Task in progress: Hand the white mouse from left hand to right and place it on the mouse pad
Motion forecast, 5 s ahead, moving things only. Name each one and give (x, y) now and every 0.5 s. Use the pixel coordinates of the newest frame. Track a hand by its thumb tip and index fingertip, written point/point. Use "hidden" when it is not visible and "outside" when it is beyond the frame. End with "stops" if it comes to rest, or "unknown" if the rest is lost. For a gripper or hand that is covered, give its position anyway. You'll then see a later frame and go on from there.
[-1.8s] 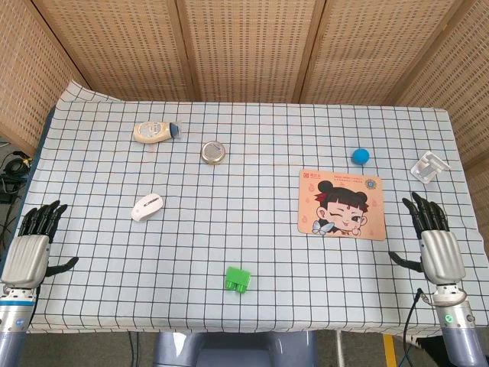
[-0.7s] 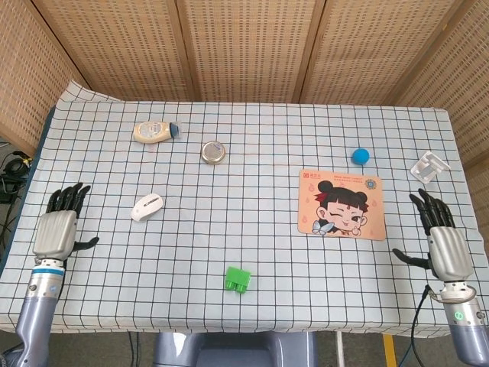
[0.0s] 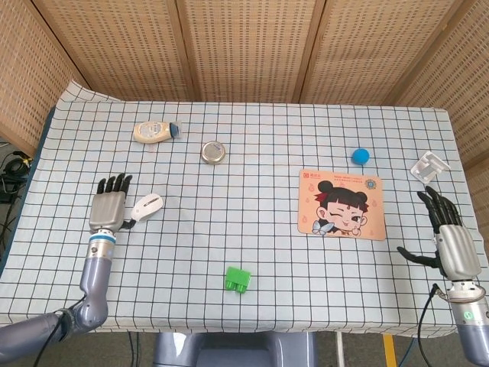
white computer mouse: (147, 207) (147, 207) (146, 204) (145, 202) (146, 201) (162, 195) (206, 198) (250, 209) (276, 227) (281, 233) (282, 234)
left robot hand: (134, 221)/(131, 176) (144, 220)/(142, 175) (144, 217)/(142, 174) (143, 214)/(142, 179) (146, 214)/(146, 185) (161, 208)/(164, 181) (203, 211)/(208, 182) (246, 222)/(254, 193) (270, 239)/(281, 210) (265, 242)/(278, 202) (224, 236)/(235, 187)
right robot hand: (398, 248)/(418, 192) (402, 247)/(424, 191) (402, 247)/(425, 191) (402, 248)/(425, 191) (403, 247)/(426, 190) (404, 246)/(428, 190) (404, 247)/(428, 190) (407, 245)/(434, 188) (410, 244)/(438, 187) (410, 244)/(437, 187) (405, 246)/(429, 189)

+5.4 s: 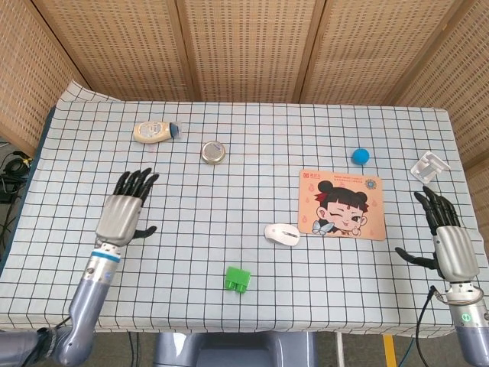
white computer mouse: (282, 234) (282, 234) (282, 234) (282, 234) (282, 234) (283, 232) (294, 224) (317, 208) (333, 200) hidden hidden
left robot hand: (156, 228)/(158, 175) (101, 247)/(89, 194) (93, 245)/(76, 191) (91, 243)/(72, 188) (89, 242)/(70, 187) (92, 242)/(73, 187) (91, 242)/(73, 187) (93, 243)/(76, 189) (96, 245)/(80, 191) (98, 246)/(83, 192) (99, 248)/(84, 193)
right robot hand: (396, 249)/(415, 193) (373, 251)/(385, 196) (313, 254)/(312, 202) (276, 255)/(271, 211) (275, 252)/(270, 213) (282, 243)/(280, 218) (295, 236)/(291, 211) (319, 220)/(308, 195) (332, 212)/(316, 193) (325, 212)/(308, 201) (323, 216)/(306, 183)

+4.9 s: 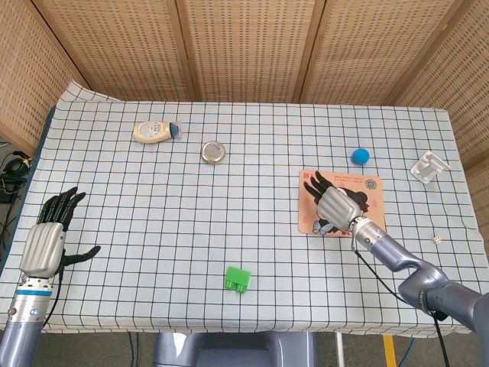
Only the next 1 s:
right robot hand: (322, 214)/(304, 183) (325, 222)/(313, 183) (363, 244)/(361, 193)

